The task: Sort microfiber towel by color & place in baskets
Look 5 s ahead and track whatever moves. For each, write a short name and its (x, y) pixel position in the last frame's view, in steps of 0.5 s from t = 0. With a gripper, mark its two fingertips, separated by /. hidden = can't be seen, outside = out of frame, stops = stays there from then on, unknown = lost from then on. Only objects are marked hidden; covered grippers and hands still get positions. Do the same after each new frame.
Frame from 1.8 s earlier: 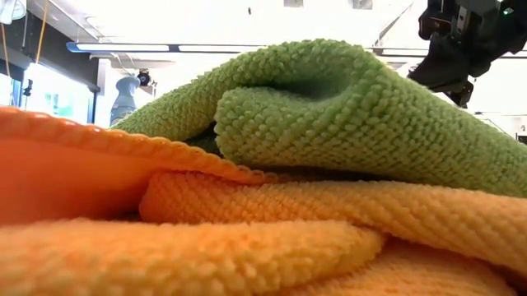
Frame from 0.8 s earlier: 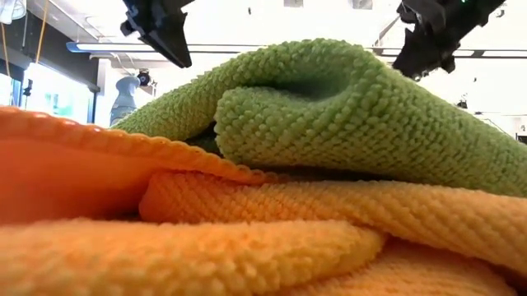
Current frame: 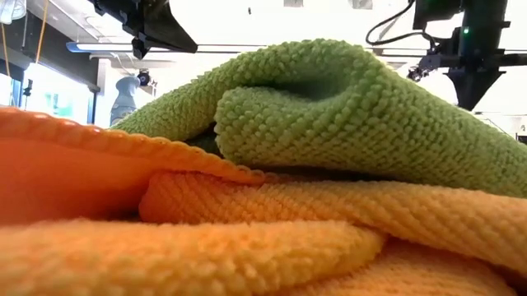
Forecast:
orange microfiber towel: hidden hidden hidden hidden hidden (439, 136) (416, 111) (388, 79) (359, 52) (332, 42) (305, 38)
robot's left gripper: (197, 48)/(197, 48) (196, 48)/(196, 48) (196, 48)/(196, 48) (196, 48)/(196, 48) (196, 48)/(196, 48) (196, 48)/(196, 48) (196, 48)/(196, 48) (196, 48)/(196, 48) (196, 48)/(196, 48) (197, 50)/(197, 50) (194, 58)/(194, 58)
robot's right gripper: (464, 111)/(468, 111) (469, 129)/(484, 127) (485, 174)/(501, 171) (484, 183)/(495, 181) (502, 179)/(502, 178) (448, 114)/(448, 114) (408, 21)/(408, 21) outside outside outside outside

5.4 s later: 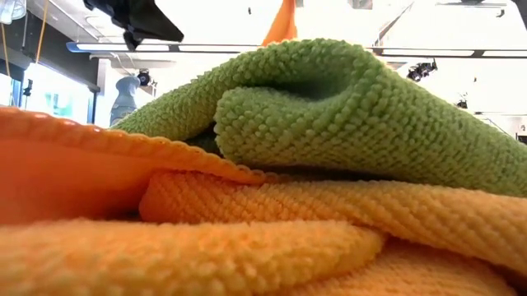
robot's left gripper: (182, 36)/(182, 36) (158, 25)/(158, 25) (153, 33)/(153, 33) (152, 35)/(152, 35) (148, 40)/(148, 40) (148, 41)/(148, 41) (148, 43)/(148, 43) (160, 60)/(160, 60) (215, 35)/(215, 35) (253, 46)/(253, 46) (254, 96)/(256, 86)
robot's right gripper: outside (272, 65)/(272, 65) (262, 132)/(262, 132) (269, 159)/(269, 159) (265, 172)/(270, 173) (266, 124)/(278, 127) (299, 84)/(304, 84) (356, 71)/(356, 71) (392, 68)/(392, 69) (395, 68)/(395, 68) (398, 69)/(398, 69)

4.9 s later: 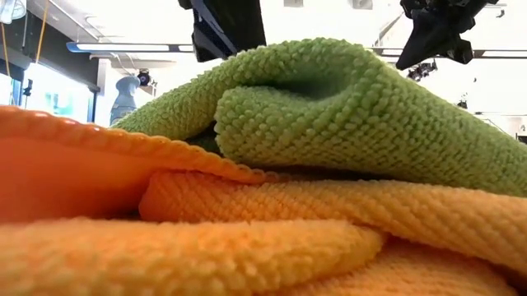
green microfiber towel: (329, 122) (327, 126) (321, 130) (301, 118) (256, 91) (200, 67) (91, 64) (44, 55) (56, 50) (87, 34) (117, 10)
robot's left gripper: (257, 88)/(259, 83) (252, 110)/(255, 93) (249, 157)/(251, 135) (237, 112)/(237, 112) outside outside outside outside outside outside outside
robot's right gripper: (398, 69)/(398, 69) (398, 69)/(398, 69) (398, 69)/(398, 69) (398, 69)/(398, 69) (399, 70)/(399, 70) (397, 77)/(397, 77) (407, 79)/(407, 79) (407, 86)/(407, 86) (410, 88)/(410, 88) (410, 88)/(410, 88) (400, 80)/(400, 80)

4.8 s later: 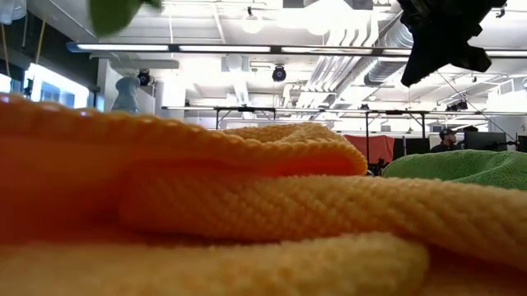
robot's right gripper: (404, 84)/(404, 84) (387, 69)/(387, 69) (389, 58)/(389, 58) (392, 58)/(392, 58) (401, 58)/(401, 58) (401, 58)/(401, 58) (402, 59)/(402, 59) (396, 60)/(396, 60) (394, 60)/(394, 60) (391, 61)/(391, 61) (385, 103)/(385, 103)

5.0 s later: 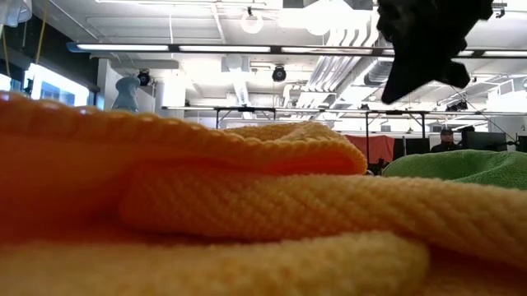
orange microfiber towel: hidden hidden hidden hidden hidden (259, 67) (264, 40) (266, 81) (264, 126) hidden hidden
robot's left gripper: outside (175, 18)/(178, 10) (212, 43)/(214, 38) (179, 31)/(179, 27) (163, 16)/(163, 12) (159, 4)/(157, 1) outside outside outside (128, 4)/(127, 1) (127, 7)/(126, 4)
robot's right gripper: (385, 103)/(385, 103) (378, 125)/(378, 125) (321, 124)/(319, 125) (295, 169)/(293, 166) (297, 194)/(297, 193) (273, 56)/(273, 56) outside (276, 64)/(276, 64) (269, 116)/(269, 116) (267, 155)/(267, 155) (264, 147)/(275, 149)

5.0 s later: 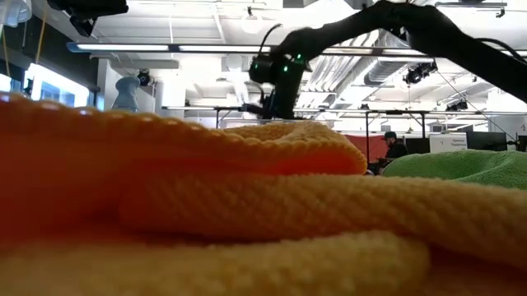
green microfiber towel: (465, 173) (465, 173) (465, 173) (465, 173) (465, 173) (465, 173) (465, 173) (457, 165) (413, 108) (340, 48) (261, 37)
robot's left gripper: (127, 7)/(126, 4) (127, 7)/(126, 4) (123, 12)/(121, 9) (123, 11)/(122, 9) (124, 10)/(123, 9) (125, 12)/(125, 11) (125, 12)/(125, 11) (125, 12)/(125, 11) (125, 12)/(125, 11) outside outside
robot's right gripper: (264, 147)/(275, 149) (270, 91)/(278, 94) (295, 70)/(295, 70) (306, 54)/(306, 54) (362, 62)/(362, 62) (421, 95)/(421, 95) (468, 147)/(476, 148) (473, 158)/(474, 158) (395, 36)/(395, 36) outside outside

